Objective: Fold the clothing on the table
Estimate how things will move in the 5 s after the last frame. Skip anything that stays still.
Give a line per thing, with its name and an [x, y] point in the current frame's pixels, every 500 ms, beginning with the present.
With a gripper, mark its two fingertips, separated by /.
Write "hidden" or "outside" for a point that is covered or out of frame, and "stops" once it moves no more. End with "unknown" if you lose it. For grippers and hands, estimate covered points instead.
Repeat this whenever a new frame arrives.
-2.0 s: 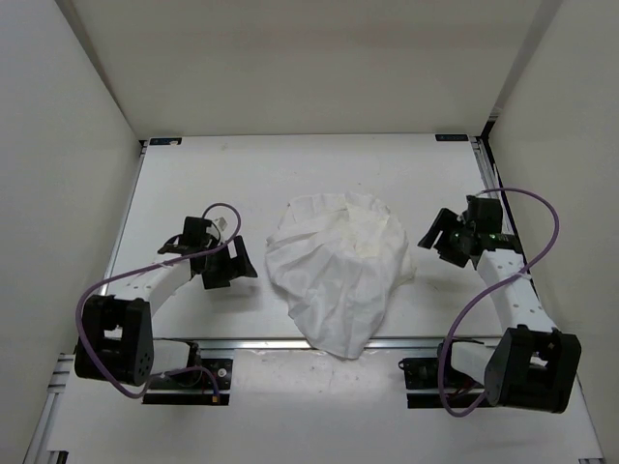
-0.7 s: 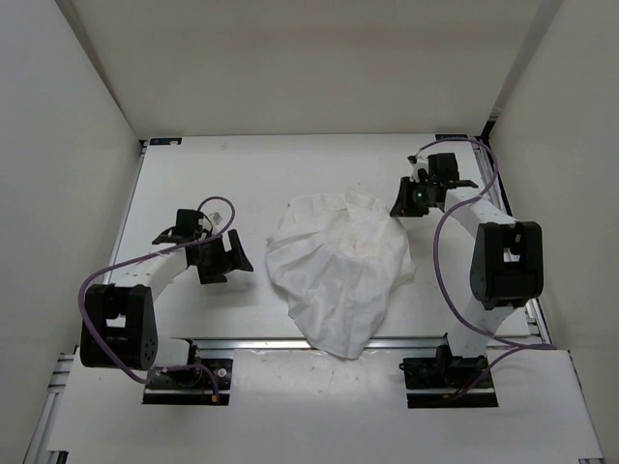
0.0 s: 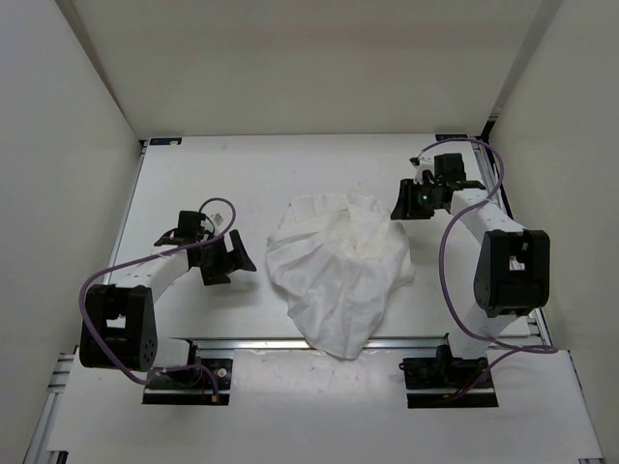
white pleated skirt: [339, 267] [339, 267] [322, 268] [319, 277] [320, 277] [320, 277] [320, 277] [320, 277] [320, 272] [319, 256] [318, 264]
robot's left gripper: [231, 279]/[254, 269] [232, 280]/[255, 269] [234, 269]/[256, 257] [236, 272]/[258, 259] [279, 224]/[300, 224] [307, 220]/[320, 228] [318, 234]/[327, 243] [316, 233]/[325, 242] [319, 240]/[319, 240] [273, 208]/[273, 208] [275, 224]/[275, 224]
robot's right gripper: [392, 217]/[401, 218] [394, 226]/[394, 226] [341, 206]/[341, 206] [376, 267]/[376, 267] [381, 275]/[381, 275] [381, 271]/[381, 271] [382, 271]/[382, 271] [384, 271]/[384, 271] [384, 269]/[384, 269] [396, 232]/[396, 232] [390, 225]/[398, 229]

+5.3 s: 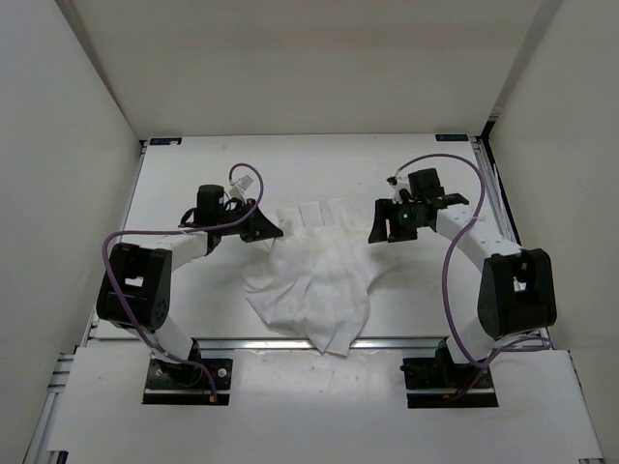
white pleated skirt: [317, 270] [317, 270] [315, 269] [315, 269] [316, 268] [320, 261] [330, 241] [325, 278] [329, 241] [326, 238] [332, 214]
robot's left gripper: [282, 233]/[282, 233] [277, 229]/[277, 229] [272, 231]/[272, 231] [272, 232]/[272, 232] [272, 232]/[272, 232] [273, 212]/[273, 212] [266, 228]/[266, 228] [274, 231]/[274, 231] [277, 121]/[277, 121] [272, 249]/[272, 249] [273, 193]/[273, 193]
robot's right gripper: [371, 240]/[388, 240] [385, 223]/[397, 222] [371, 220]/[378, 222] [372, 220]/[378, 222] [366, 225]/[367, 226] [383, 201]/[383, 201] [381, 214]/[381, 214] [390, 227]/[390, 227] [409, 122]/[409, 122] [385, 244]/[385, 244] [398, 202]/[398, 202]

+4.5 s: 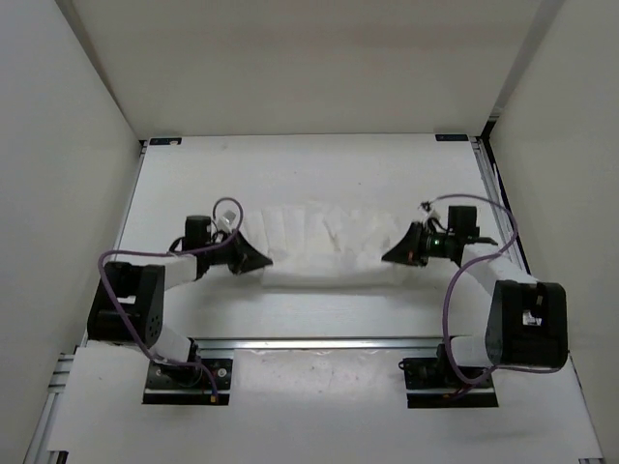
white pleated skirt: [324, 245] [333, 213] [309, 190] [314, 208] [322, 212] [322, 255] [321, 272] [321, 237] [318, 228] stops
robot's left gripper: [272, 260]/[272, 260] [272, 181]/[272, 181] [241, 147]/[241, 147] [231, 147]/[231, 147] [267, 155]/[267, 155] [275, 263]/[275, 263] [269, 281]/[269, 281] [276, 219]/[276, 219] stops
robot's right gripper: [383, 256]/[383, 256] [399, 191]/[399, 191] [378, 179]/[378, 179] [355, 199]/[355, 199] [398, 164]/[398, 164] [378, 302]/[382, 302] [380, 288]/[396, 291] [362, 282]/[378, 278] [357, 277]/[373, 265] [351, 279]/[364, 265] [344, 282]/[354, 270]

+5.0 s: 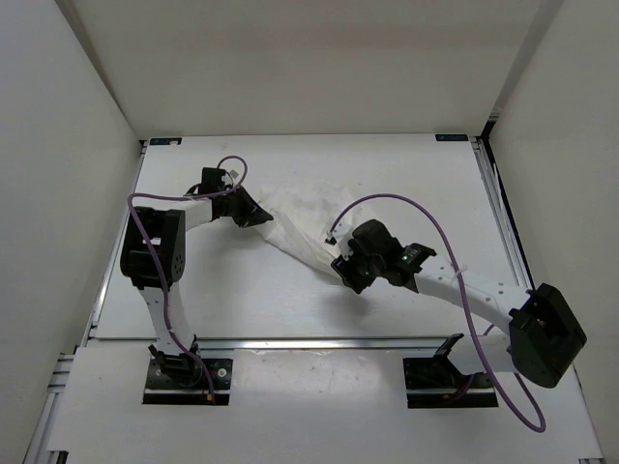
white pleated skirt: [314, 224] [317, 220] [329, 199] [284, 215] [324, 256] [324, 205] [321, 176] [322, 221] [321, 252] [318, 246] [313, 242]
robot's left gripper: [271, 218]/[271, 218] [271, 215]/[271, 215] [277, 170]/[277, 170] [266, 176]/[266, 176] [267, 180]/[267, 180] [276, 126]/[276, 126] [269, 227]/[269, 227] [269, 265]/[269, 265] [260, 229]/[260, 229] [265, 224]/[265, 224] [261, 235]/[261, 235]
robot's right gripper: [344, 282]/[354, 270] [347, 276]/[347, 276] [379, 167]/[379, 167] [366, 211]/[366, 211] [410, 193]/[410, 193] [408, 110]/[408, 110] [382, 236]/[382, 236] [377, 274]/[377, 274] [378, 245]/[378, 245] [381, 233]/[381, 233] [380, 249]/[380, 249]

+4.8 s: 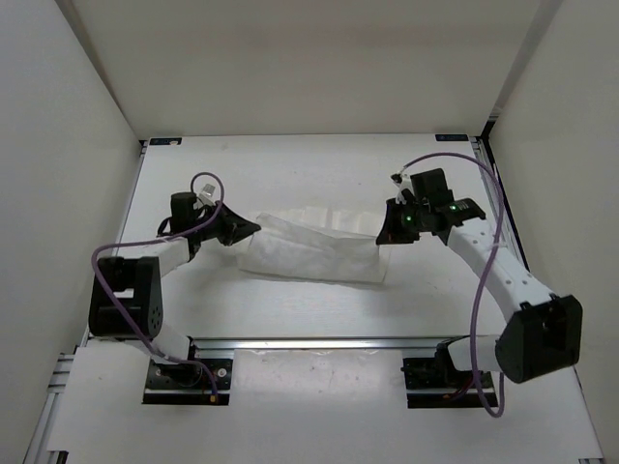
white pleated skirt: [315, 246] [307, 234] [299, 223] [291, 218] [292, 219] [292, 227] [289, 243] [290, 244] [292, 248] stops
robot's left gripper: [259, 228]/[259, 228] [257, 235]/[257, 235] [250, 214]/[250, 214] [221, 196]/[223, 188] [273, 208]/[273, 208] [264, 240]/[264, 240] [259, 261]/[259, 261] [253, 263]/[253, 263] [250, 266]/[250, 266] [247, 267]/[247, 267] [245, 270]/[245, 270]
robot's right gripper: [378, 241]/[378, 241] [383, 242]/[383, 242] [361, 191]/[361, 191] [371, 174]/[374, 174] [331, 210]/[332, 210] [342, 244]/[342, 244] [351, 268]/[355, 268] [351, 227]/[357, 229] [337, 218]/[343, 220] [334, 228]/[336, 229] [333, 246]/[333, 246]

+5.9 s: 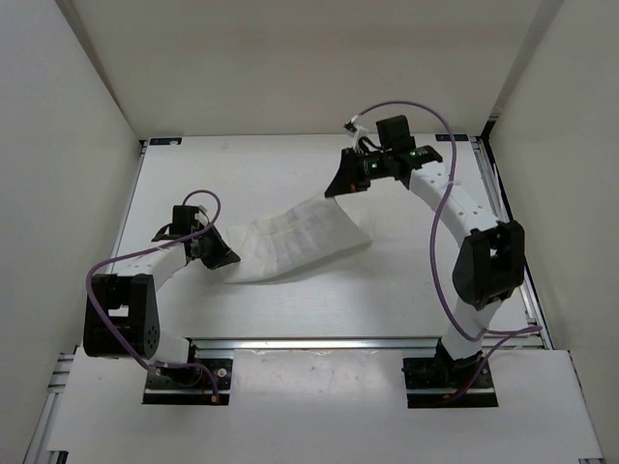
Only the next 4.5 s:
white pleated skirt: [298, 241] [294, 235] [291, 230] [289, 226] [288, 227] [289, 231] [289, 234] [297, 242] [305, 250] [311, 256]
robot's left gripper: [238, 258]/[238, 258] [237, 260]/[237, 260] [236, 263]/[236, 263] [239, 267]/[239, 267] [239, 265]/[239, 265] [233, 257]/[233, 257] [234, 252]/[234, 252] [241, 243]/[241, 243] [276, 206]/[277, 206] [270, 216]/[279, 213]
robot's right gripper: [326, 195]/[326, 195] [340, 205]/[340, 205] [330, 192]/[330, 192] [327, 183]/[329, 184] [342, 165]/[343, 165] [346, 207]/[346, 207] [345, 237]/[345, 237] [362, 264]/[362, 264] [343, 232]/[343, 232] [348, 248]/[350, 248]

